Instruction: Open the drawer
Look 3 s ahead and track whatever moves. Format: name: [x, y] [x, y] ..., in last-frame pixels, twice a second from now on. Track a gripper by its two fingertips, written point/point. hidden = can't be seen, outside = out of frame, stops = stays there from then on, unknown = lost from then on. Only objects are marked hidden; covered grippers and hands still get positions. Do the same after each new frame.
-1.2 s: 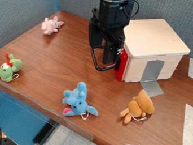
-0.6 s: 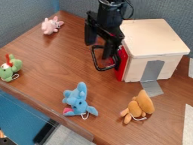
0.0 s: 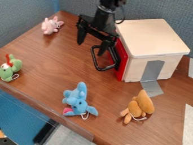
red-fronted wooden drawer: [134, 55] [134, 55] [133, 55] [133, 55] [115, 56] [103, 58] [101, 58]
black robot gripper: [79, 45]/[99, 56] [81, 48]/[101, 55] [83, 57]/[100, 61] [85, 65]/[98, 67] [71, 65]/[78, 66] [56, 68]/[65, 69] [46, 59]/[68, 63]

